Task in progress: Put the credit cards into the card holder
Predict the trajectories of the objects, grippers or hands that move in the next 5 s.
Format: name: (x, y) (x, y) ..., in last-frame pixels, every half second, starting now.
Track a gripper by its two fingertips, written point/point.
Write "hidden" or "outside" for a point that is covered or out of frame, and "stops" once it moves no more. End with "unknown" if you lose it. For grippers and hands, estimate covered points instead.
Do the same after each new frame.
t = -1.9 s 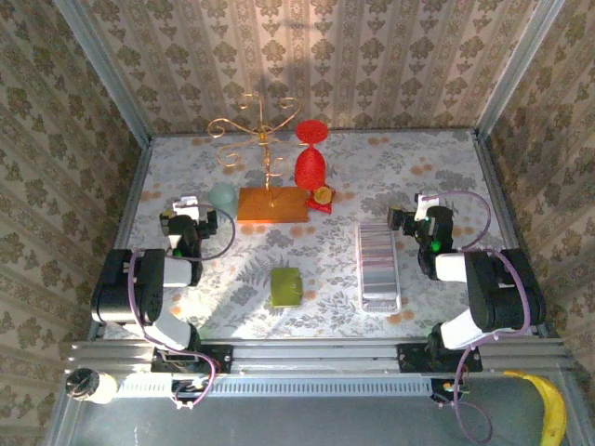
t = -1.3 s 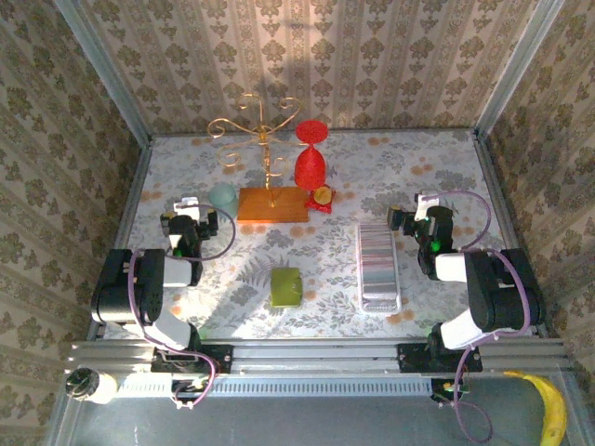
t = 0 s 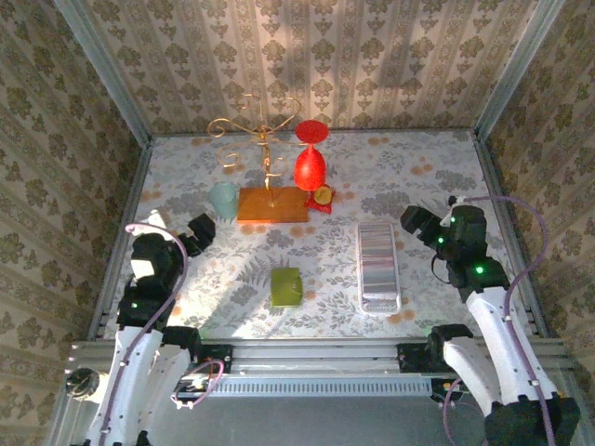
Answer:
olive green card holder: (286, 287) (286, 287) (286, 287) (287, 287) (287, 287) (288, 287) (289, 286) (290, 286) (292, 282) (285, 262) (291, 249)
robot's left gripper: (176, 230)/(204, 215) (253, 277)/(271, 273) (255, 286)/(271, 280) (258, 290)/(273, 283) (269, 292)/(280, 288) (272, 291)/(281, 288) (272, 289)/(282, 284) (276, 289)/(282, 287) (283, 283)/(285, 283) (274, 261)/(275, 261) (280, 249)/(281, 249)
robot's right gripper: (407, 213)/(430, 226) (316, 272)/(321, 271) (295, 275)/(295, 275) (300, 276)/(301, 276) (301, 276)/(301, 276) (302, 276)/(302, 276) (303, 275)/(303, 275) (306, 275)/(306, 275) (311, 276)/(311, 276) (309, 248)/(335, 245) (301, 252)/(320, 248)

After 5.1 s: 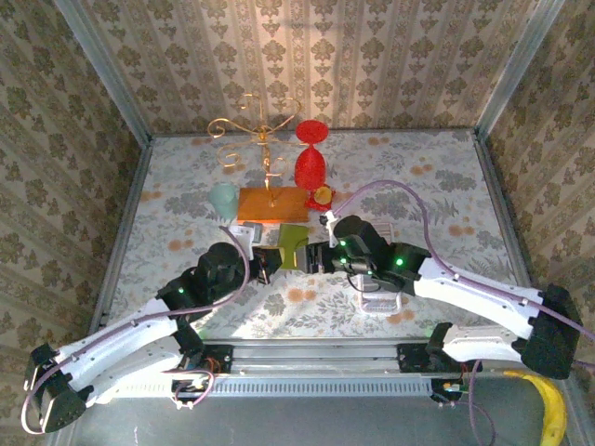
olive green card holder: (293, 247) (294, 245) (294, 247) (293, 248) (292, 249) (291, 250) (289, 253) (288, 261) (286, 270) (286, 277) (287, 277)
robot's left gripper: (281, 249)/(282, 249) (283, 248)/(284, 248) (283, 249)/(284, 250) (282, 250)/(283, 250) (283, 251)/(284, 252) (281, 251)/(281, 252) (278, 254)/(279, 254) (276, 262)/(277, 262) (272, 279)/(284, 277) (260, 280)/(280, 275) (254, 276)/(279, 271)
robot's right gripper: (298, 255)/(317, 251) (295, 254)/(315, 252) (320, 244)/(330, 244) (313, 249)/(327, 247) (295, 252)/(308, 250) (296, 249)/(299, 249) (301, 252)/(301, 252) (314, 259)/(314, 259) (307, 273)/(307, 273) stops

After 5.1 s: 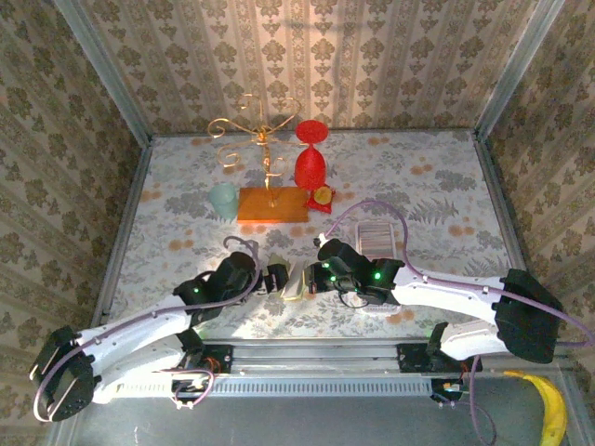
robot's left gripper: (257, 273)/(284, 270) (261, 276)/(290, 276) (270, 274)/(279, 274) (273, 280)/(274, 280) (268, 279)/(278, 277) (265, 280)/(270, 279) (260, 282)/(270, 279) (256, 280)/(270, 275) (257, 274)/(271, 268) (266, 279)/(271, 277) (269, 277)/(270, 277)
robot's right gripper: (307, 276)/(307, 276) (307, 276)/(307, 276) (318, 273)/(318, 273) (332, 275)/(336, 274) (313, 273)/(327, 269) (303, 286)/(313, 283) (286, 289)/(295, 287) (286, 293)/(290, 292) (287, 294)/(291, 293) (286, 294)/(290, 293) (294, 286)/(305, 284)

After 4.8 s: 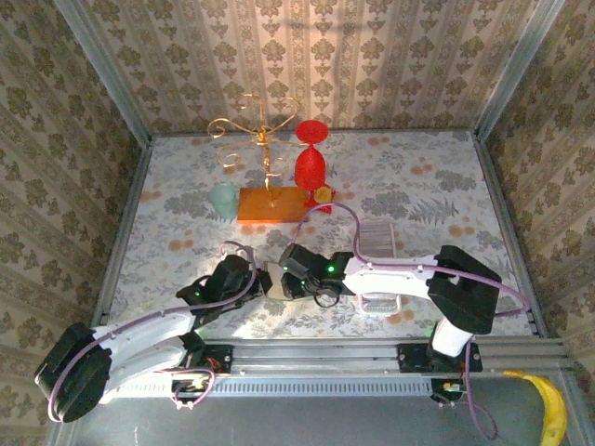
robot's left gripper: (269, 277)/(270, 277) (270, 277)/(270, 277) (270, 277)/(270, 277) (267, 282)/(267, 282) (267, 285)/(267, 285) (267, 286)/(267, 286) (256, 289)/(264, 286) (245, 286)/(247, 285) (259, 264)/(259, 264) (270, 270)/(270, 270) (269, 272)/(270, 272)
robot's right gripper: (288, 287)/(297, 285) (299, 289)/(311, 287) (300, 290)/(314, 288) (288, 291)/(303, 289) (279, 291)/(293, 291) (272, 290)/(285, 290) (271, 288)/(282, 289) (271, 289)/(280, 290) (273, 292)/(277, 292) (267, 291)/(272, 292) (275, 290)/(287, 288)

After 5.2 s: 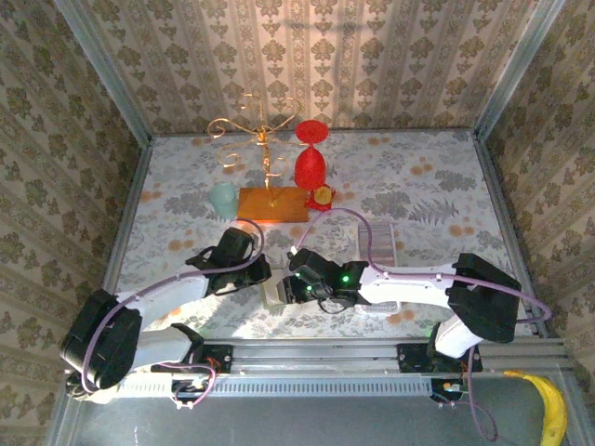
robot's left gripper: (269, 271)/(269, 271) (267, 274)/(268, 274) (270, 280)/(270, 280) (263, 292)/(263, 291) (264, 290)/(265, 290) (267, 287)/(268, 287) stops
robot's right gripper: (282, 291)/(295, 288) (279, 295)/(284, 294) (277, 298)/(281, 297) (278, 293)/(284, 291) (315, 277)/(321, 264) (383, 300)/(382, 270) (381, 298)/(378, 264) (379, 298)/(375, 271) (379, 290)/(378, 280) (381, 288)/(380, 284) (378, 287)/(378, 287)

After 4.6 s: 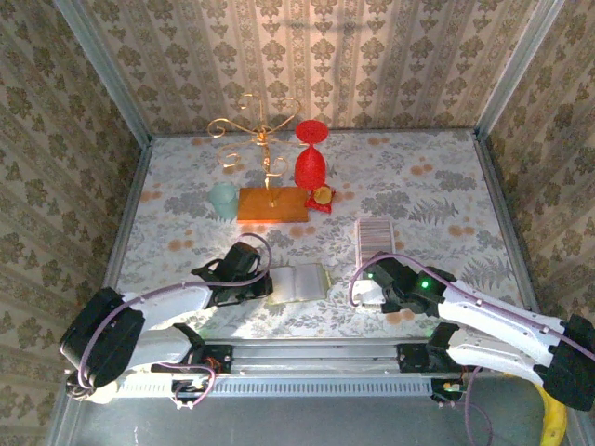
robot's right gripper: (381, 287)/(381, 285) (377, 286)/(377, 286) (334, 259)/(335, 259) (306, 277)/(306, 277) (302, 278)/(302, 278) (301, 282)/(301, 282) (298, 282)/(298, 282) (297, 284)/(298, 284) (296, 285)/(299, 286) (294, 286)/(304, 286) (292, 288)/(297, 287)

